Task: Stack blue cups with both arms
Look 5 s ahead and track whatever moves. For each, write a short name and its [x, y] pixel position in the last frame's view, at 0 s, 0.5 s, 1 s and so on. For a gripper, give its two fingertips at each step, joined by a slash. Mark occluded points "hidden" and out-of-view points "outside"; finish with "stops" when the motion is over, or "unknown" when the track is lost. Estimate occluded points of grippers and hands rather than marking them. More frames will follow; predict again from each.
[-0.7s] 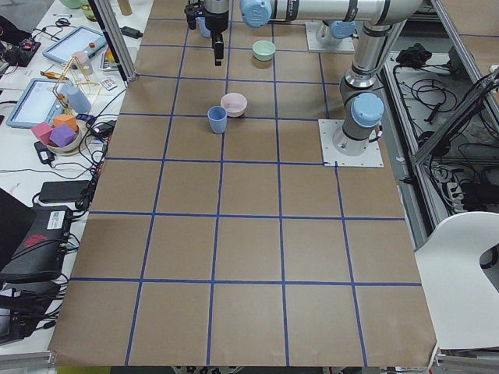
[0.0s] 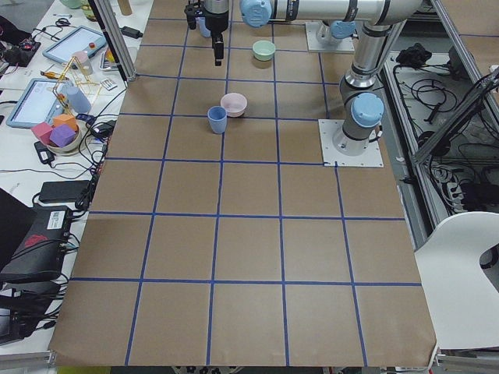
blue cup: [218, 120] [218, 120] [218, 120] [218, 120] [218, 120] [218, 120] [212, 106] [204, 88] [197, 71] stops
right gripper: [218, 65]/[219, 60] [218, 72]/[219, 67] [218, 79]/[218, 74] [218, 88]/[218, 82] [218, 101]/[218, 96] [218, 115]/[218, 111] [212, 103]/[212, 99] [204, 83]/[204, 80] [197, 64]/[197, 61] [198, 61]/[198, 58] [199, 58]/[199, 55]

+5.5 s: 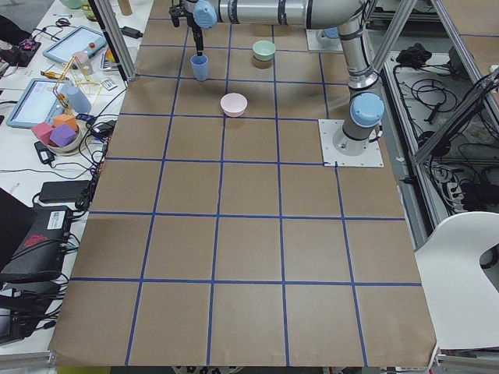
blue cup: hidden [202, 30] [201, 37] [201, 45] [200, 48] [199, 50] [199, 54] [199, 57] stops
left gripper: outside [201, 23]/[201, 20] [201, 30]/[201, 27] [200, 37]/[200, 35] [200, 41]/[200, 38] [198, 40]/[198, 37] [196, 38]/[196, 35] [194, 37]/[194, 33] outside outside outside
right gripper: [200, 55]/[200, 51] [221, 43]/[222, 38] [227, 49]/[228, 44] [232, 57]/[233, 51] [231, 60]/[232, 54] [229, 60]/[230, 55] stops

